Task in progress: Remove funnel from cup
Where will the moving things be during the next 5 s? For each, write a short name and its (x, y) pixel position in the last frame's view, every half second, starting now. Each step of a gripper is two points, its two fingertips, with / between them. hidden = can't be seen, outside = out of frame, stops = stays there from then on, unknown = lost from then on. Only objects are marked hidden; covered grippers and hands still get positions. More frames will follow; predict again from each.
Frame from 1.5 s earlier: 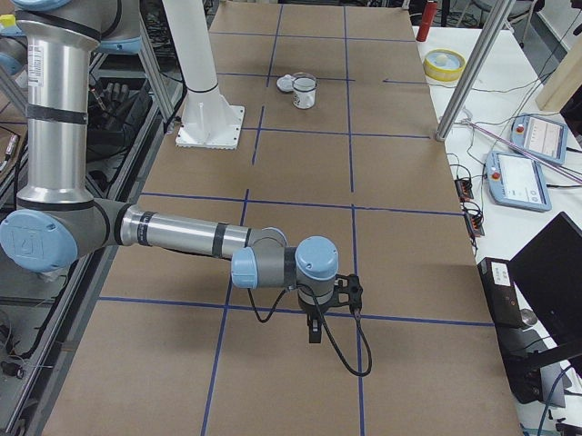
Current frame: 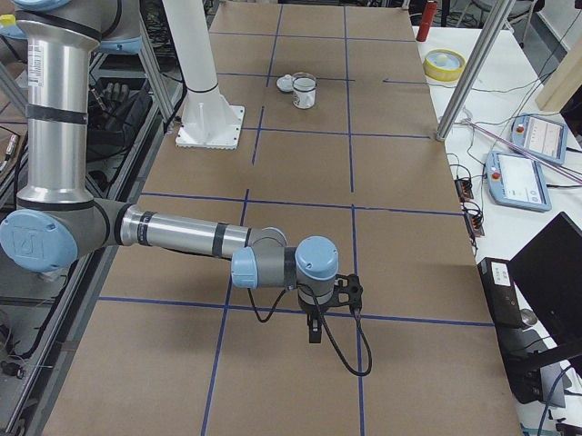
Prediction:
clear glass funnel: (304, 81) (304, 81) (304, 81) (304, 81) (304, 81) (304, 81) (303, 80) (303, 67) (325, 62) (361, 68) (374, 77)
robot's left gripper: outside (354, 1)/(350, 8) (349, 32)/(351, 38) (332, 59)/(337, 67) (309, 84)/(312, 94) (306, 92)/(307, 96) (305, 92)/(305, 93) (302, 74)/(302, 74) (331, 60)/(331, 60) (371, 63)/(371, 62) (388, 72)/(388, 71)

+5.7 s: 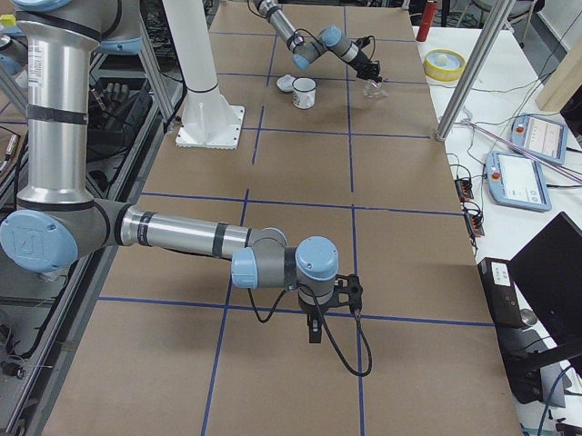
robot's left gripper: (378, 86)/(380, 85) (372, 80)/(383, 75) (349, 58)/(355, 59) (322, 51)/(322, 54) (300, 57)/(299, 64) (298, 67)/(297, 75) (292, 75)/(291, 84) (290, 77)/(289, 86) stops

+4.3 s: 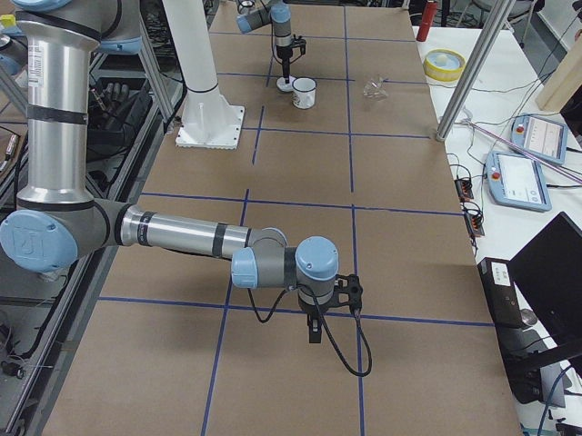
white lid with knob: (287, 84) (288, 83) (288, 83) (288, 83) (290, 76) (292, 69) (294, 61) (297, 72) (301, 76) (305, 77) (308, 78)
robot's left gripper: (288, 79)/(287, 88) (287, 82)/(287, 87) (288, 81)/(287, 86) (288, 81)/(288, 85) (289, 79)/(289, 82) (289, 66)/(289, 69) (293, 58)/(293, 62) (296, 70)/(296, 75) (302, 74)/(302, 78) (308, 73)/(308, 77) (308, 76)/(308, 81)

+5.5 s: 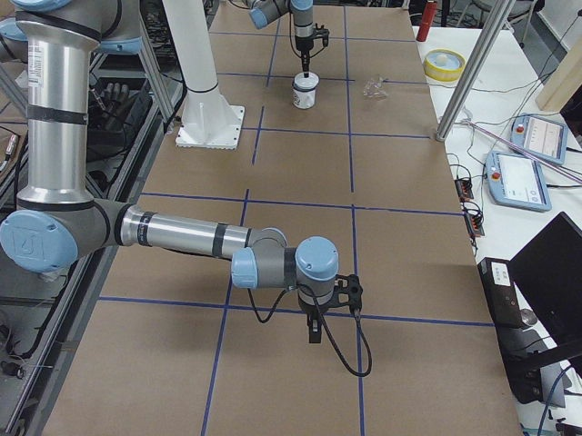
robot's left gripper: (306, 77)/(305, 82) (305, 78)/(305, 82) (306, 79)/(306, 83) (306, 79)/(306, 83) (306, 79)/(306, 83) (305, 79)/(305, 84) (304, 73)/(303, 84) (313, 54)/(311, 63) (332, 21)/(329, 29) (327, 7)/(324, 14) outside/(315, 6)

